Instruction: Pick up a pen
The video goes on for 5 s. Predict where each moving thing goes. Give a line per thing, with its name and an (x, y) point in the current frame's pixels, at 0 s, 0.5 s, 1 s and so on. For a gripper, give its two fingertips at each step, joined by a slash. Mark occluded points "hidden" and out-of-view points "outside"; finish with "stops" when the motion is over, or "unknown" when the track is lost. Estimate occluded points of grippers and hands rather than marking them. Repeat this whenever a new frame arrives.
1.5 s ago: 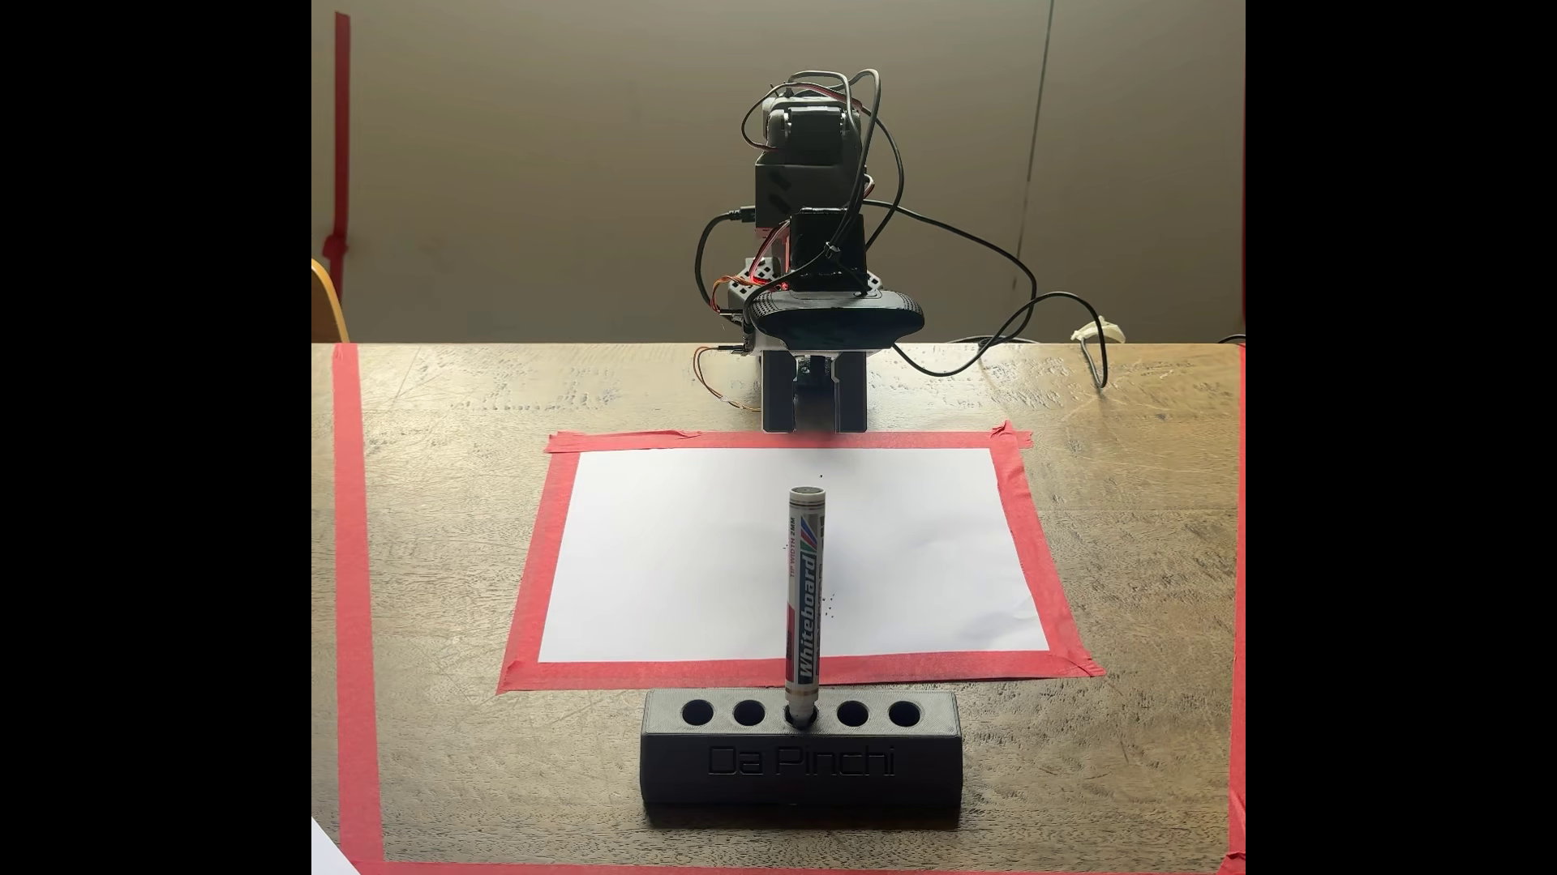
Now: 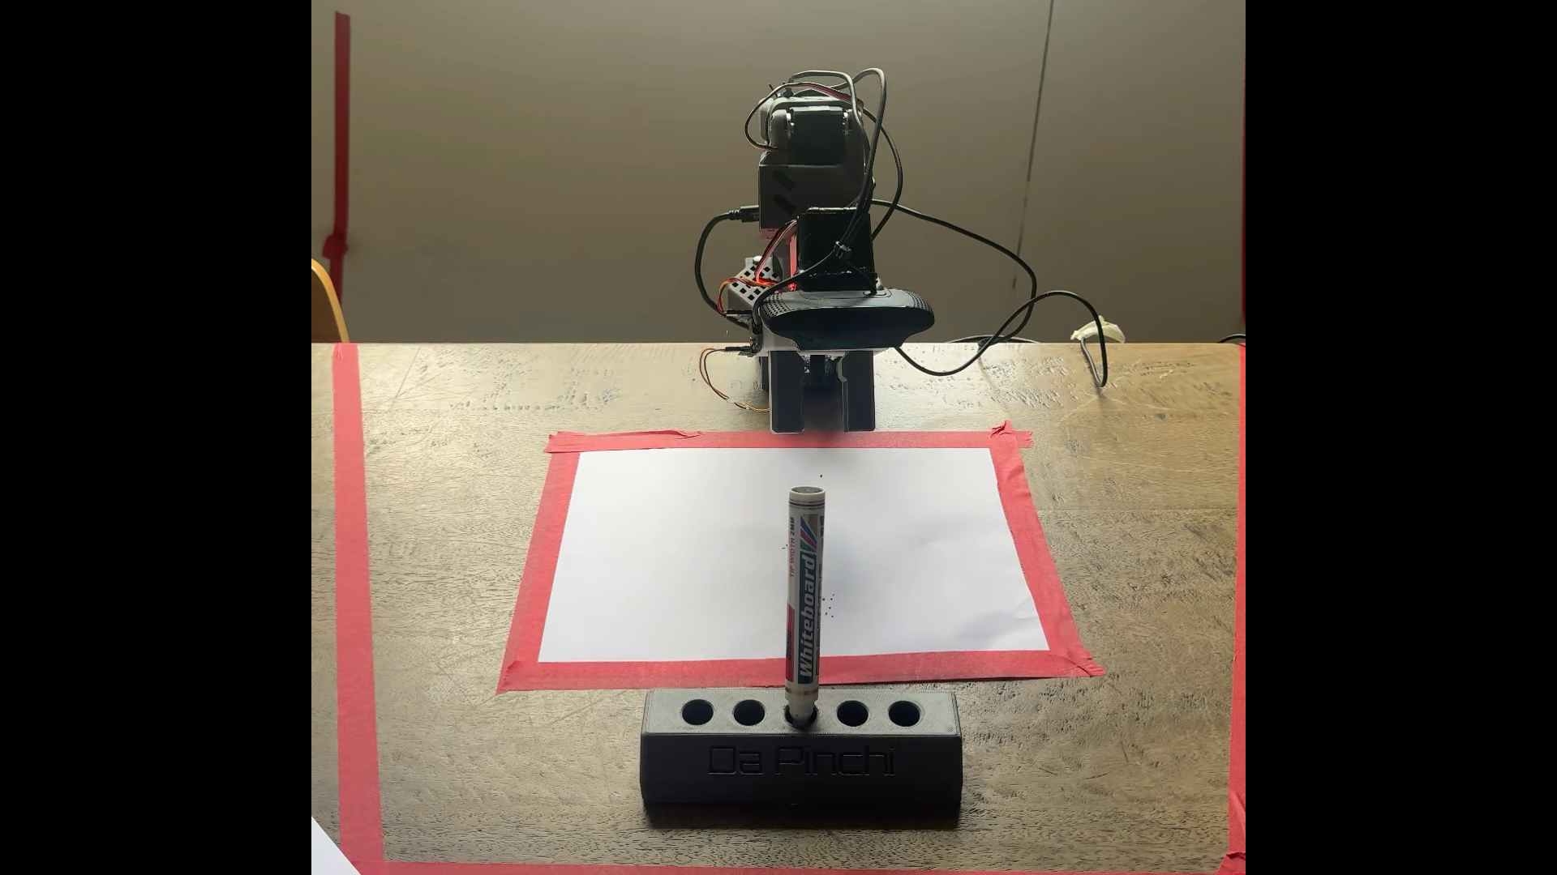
black two-finger gripper: (788, 428)/(861, 428) (786, 428)/(859, 428) (784, 428)/(857, 428) (787, 372)/(869, 374) (784, 342)/(875, 347) (787, 378)/(881, 382) (791, 427)/(888, 430) (770, 490)/(867, 492) (741, 518)/(841, 520) stops

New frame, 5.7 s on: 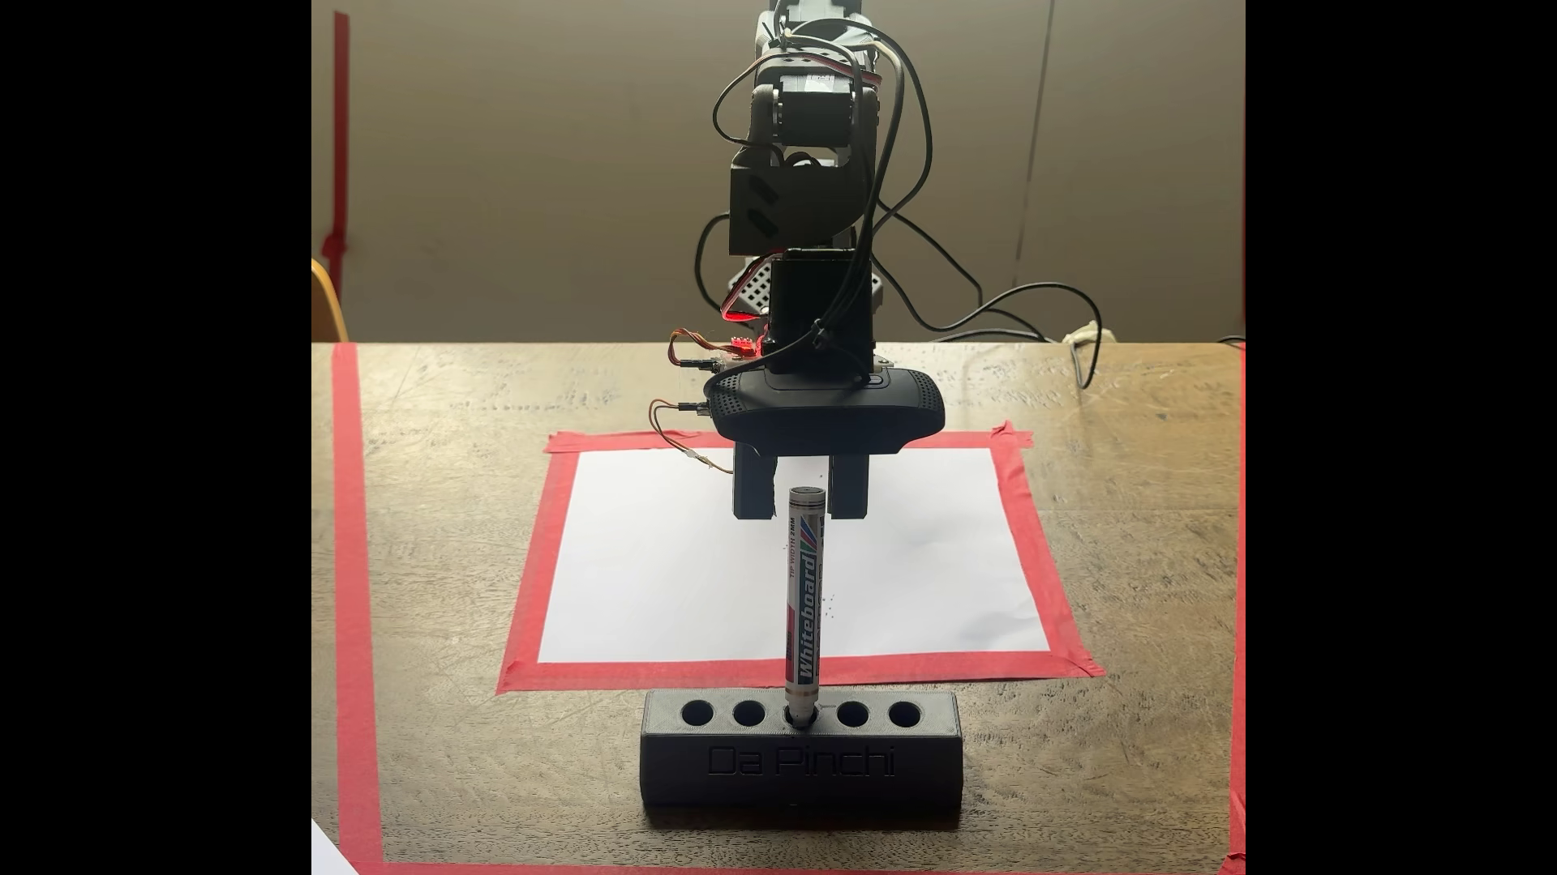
whiteboard marker pen: (803, 625) (803, 625) (803, 625) (803, 625) (803, 625) (803, 624) (802, 624) (801, 623) (800, 622) (799, 616) (797, 580)

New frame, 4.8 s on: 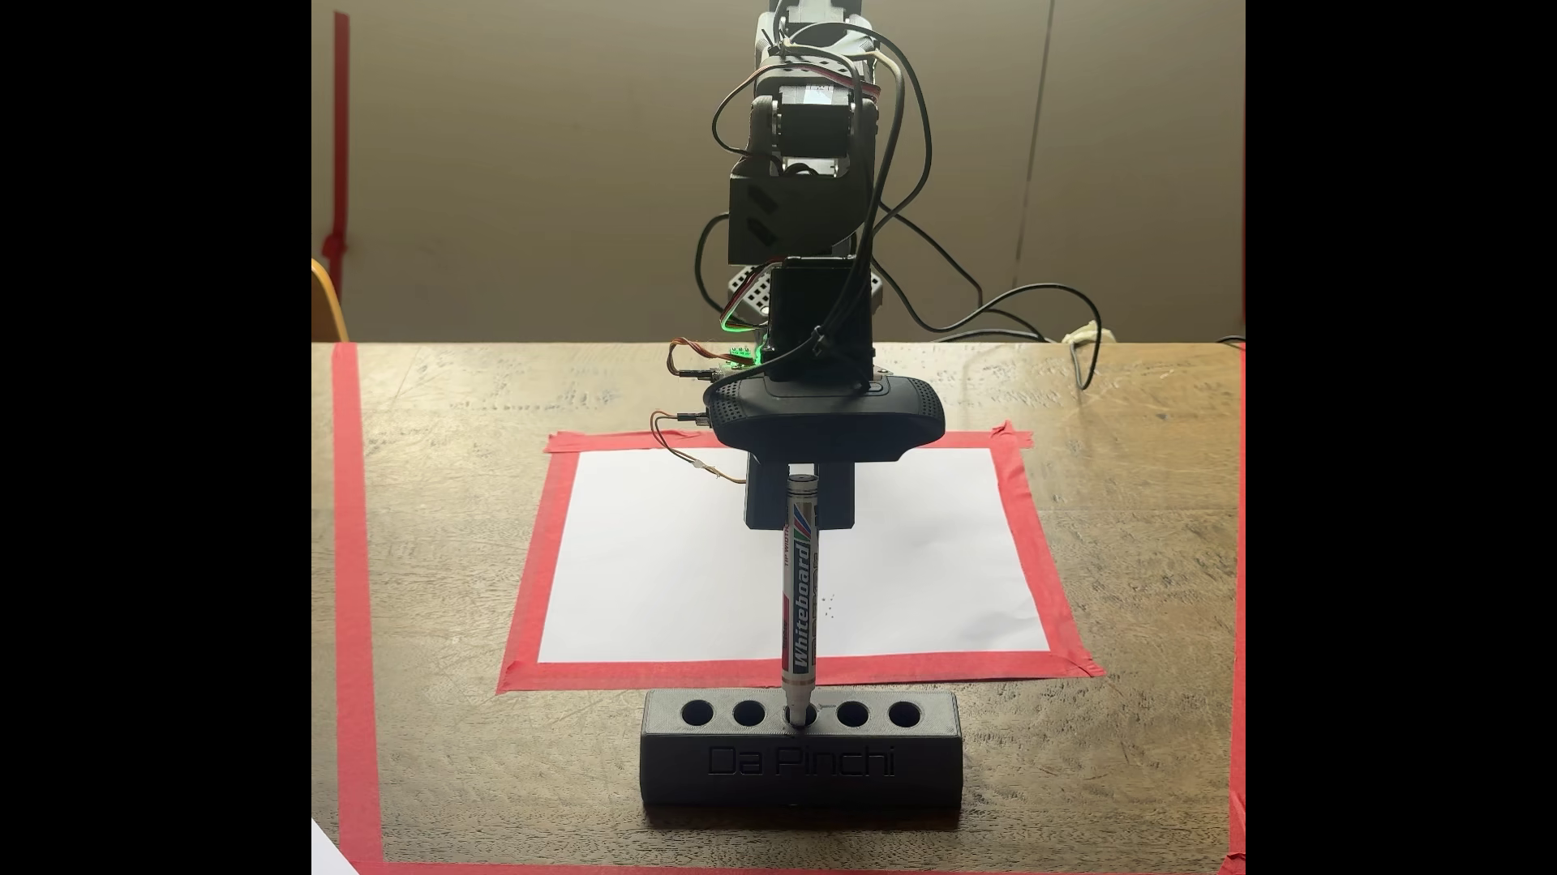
whiteboard marker pen: (798, 608) (795, 540) (794, 493) (795, 464) (793, 425) (800, 396) stops
black two-finger gripper: (766, 525)/(834, 525) (764, 462)/(832, 462) (762, 413)/(830, 413) (762, 391)/(830, 391) (762, 350)/(827, 350) (771, 321)/(832, 321) (771, 324)/(830, 324) stops

